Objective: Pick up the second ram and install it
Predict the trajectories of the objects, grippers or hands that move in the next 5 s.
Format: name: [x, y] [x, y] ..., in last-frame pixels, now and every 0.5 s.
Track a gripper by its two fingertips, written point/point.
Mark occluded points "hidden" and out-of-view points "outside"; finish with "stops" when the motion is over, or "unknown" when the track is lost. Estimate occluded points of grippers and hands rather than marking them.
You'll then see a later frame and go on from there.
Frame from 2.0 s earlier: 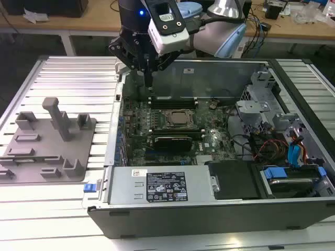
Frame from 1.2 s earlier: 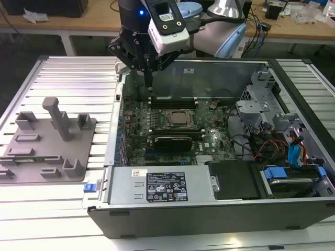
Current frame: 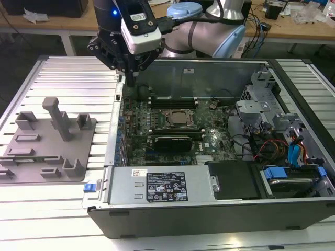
gripper: [134, 92]/[134, 92] [126, 93]/[126, 93] [121, 93]/[121, 93] [114, 93]/[114, 93] [104, 94]/[104, 94] [91, 94]/[91, 94] [76, 95]/[76, 95] [72, 95]/[72, 95] [58, 97]/[58, 97] [52, 100]/[52, 100] [44, 102]/[44, 102]

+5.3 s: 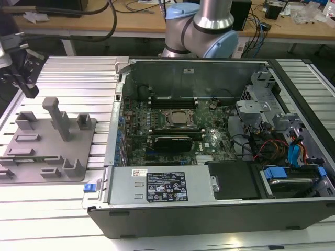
gripper: [36, 104]/[36, 104] [28, 108]/[28, 108] [23, 119]/[23, 119] [18, 122]/[18, 122] [14, 125]/[14, 125] stops

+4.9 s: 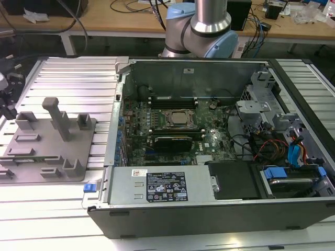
gripper: [12, 126]/[12, 126] [11, 126]/[11, 126] [11, 126]/[11, 126] [10, 126]/[10, 126] [9, 126]/[9, 126] [8, 126]/[8, 126] [8, 127]/[8, 127] [8, 128]/[8, 128] [8, 130]/[8, 130] [10, 133]/[10, 133] [14, 138]/[14, 138]

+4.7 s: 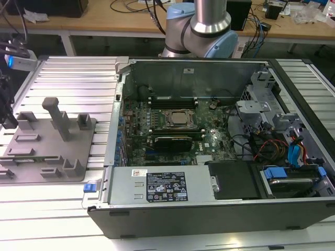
gripper: [12, 135]/[12, 135] [14, 139]/[14, 139] [15, 142]/[15, 142] [17, 148]/[17, 148] [18, 154]/[18, 154] [18, 160]/[18, 160] [20, 162]/[20, 162] [21, 163]/[21, 163] [22, 162]/[21, 166] stops

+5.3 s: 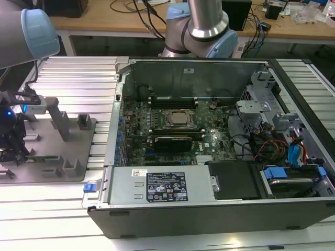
green RAM stick: [29, 159] [29, 159] [29, 159] [29, 159] [29, 159] [29, 158] [29, 158] [28, 157] [26, 155] [21, 149] [16, 142]
gripper: [23, 164]/[21, 168] [23, 165]/[22, 169] [23, 165]/[22, 169] [23, 167]/[22, 167] [23, 167]/[22, 167] [23, 167]/[23, 167] [23, 167]/[23, 167] [23, 167]/[23, 167] [20, 163]/[20, 163] [16, 159]/[16, 159] [11, 153]/[11, 153]

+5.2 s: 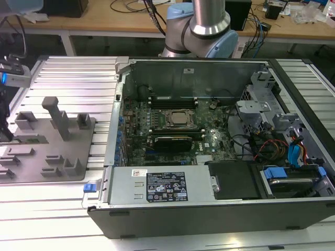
green RAM stick: [14, 140] [10, 134] [6, 126] [3, 114] [1, 102] [1, 95] [1, 95] [4, 95] [7, 94] [10, 94] [13, 93]
gripper: [9, 151]/[9, 151] [3, 144]/[3, 144] outside outside outside outside outside outside [1, 102]/[1, 102] [0, 101]/[0, 101] [8, 101]/[8, 101]

